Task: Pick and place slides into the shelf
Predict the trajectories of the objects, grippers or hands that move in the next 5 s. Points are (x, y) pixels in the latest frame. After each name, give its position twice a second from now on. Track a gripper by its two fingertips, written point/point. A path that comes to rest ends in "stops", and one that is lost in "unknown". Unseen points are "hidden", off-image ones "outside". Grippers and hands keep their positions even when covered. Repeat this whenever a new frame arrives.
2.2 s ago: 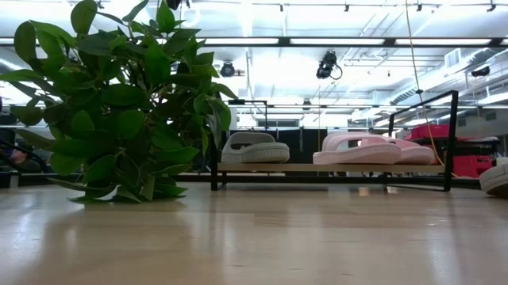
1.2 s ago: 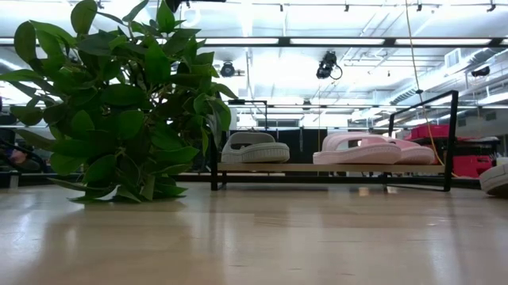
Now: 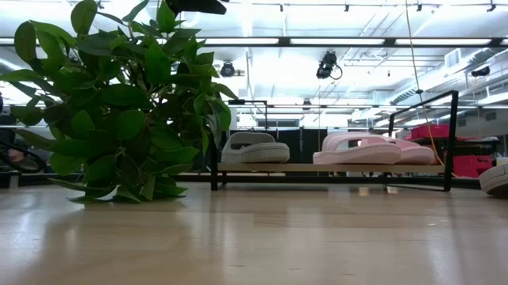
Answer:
left gripper: (225, 11)/(229, 1) (225, 11)/(229, 1) (225, 11)/(229, 1) (208, 16)/(212, 10) (190, 21)/(194, 19) (190, 21)/(193, 19) (190, 21)/(193, 19) (190, 20)/(193, 19) (190, 20)/(193, 18) (183, 14)/(186, 12) (178, 8)/(181, 7)

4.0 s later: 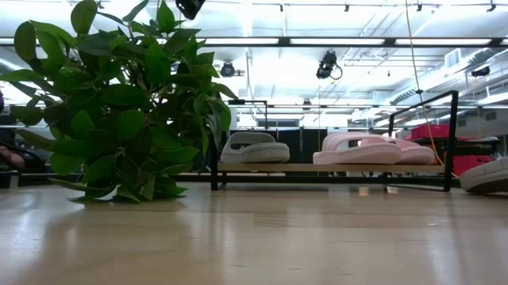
left gripper: (190, 20)/(193, 18) (183, 14)/(186, 12) (178, 8)/(181, 7) (177, 6)/(180, 5) outside (153, 16)/(157, 15) stops

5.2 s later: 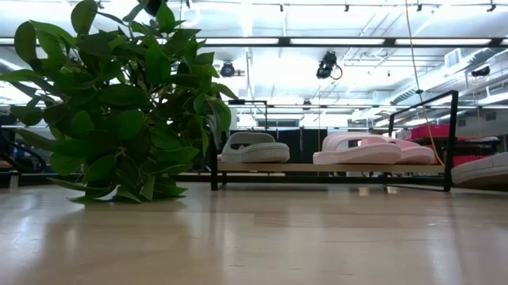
grey slide sandal: (489, 172) (489, 174) (489, 174) (489, 174) (489, 174) (490, 156) (491, 150) (494, 149) (490, 147) (429, 44) hidden

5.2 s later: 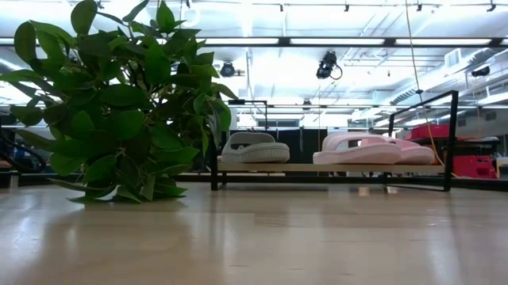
left gripper: outside outside outside outside outside outside outside outside outside (292, 7)/(291, 0) (292, 18)/(291, 2)

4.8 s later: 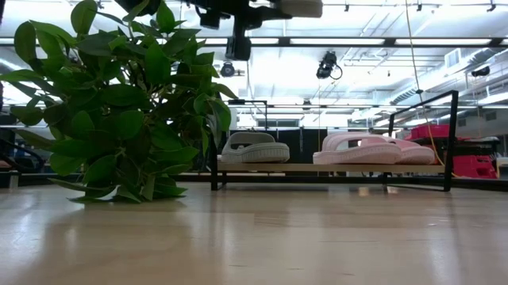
grey slide sandal: (300, 4) (297, 12) (294, 21) (300, 26) (305, 31) (300, 42) (299, 83) (299, 110) (300, 117) stops
left gripper: (292, 17)/(291, 1) (292, 19)/(291, 3) (293, 22)/(291, 5) (301, 15)/(297, 4) (309, 3)/(304, 0) outside outside outside (234, 3)/(232, 0) (219, 8)/(221, 2) (209, 20)/(215, 12)
right gripper: outside outside outside outside (295, 28)/(302, 29) (290, 41)/(296, 43) (289, 81)/(295, 82) (289, 107)/(295, 109) (290, 114)/(296, 115) stops

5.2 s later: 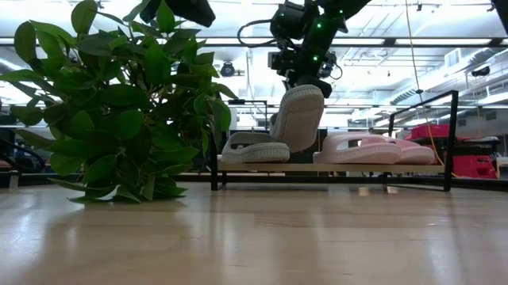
grey slide sandal: (297, 120) (299, 128) (294, 128) (293, 131) (295, 138) (298, 146) stops
grey slide sandal: (254, 149) (250, 148) (243, 147) stops
left gripper: (208, 26)/(215, 17) (209, 26)/(216, 17) (209, 26)/(216, 17) (209, 26)/(216, 17) (209, 26)/(216, 17) (209, 26)/(216, 17) (202, 21)/(209, 14) (192, 13)/(197, 8) (181, 6)/(186, 3) (143, 22)/(148, 21) (106, 33)/(113, 32)
right gripper: (287, 116)/(294, 118) (288, 124)/(295, 126) (285, 124)/(291, 125) (285, 123)/(292, 125) (289, 119)/(295, 122) (292, 115)/(299, 119) (318, 96)/(325, 100) (360, 68)/(365, 71) (402, 40)/(406, 42) (422, 28)/(427, 30) (407, 6)/(412, 8)

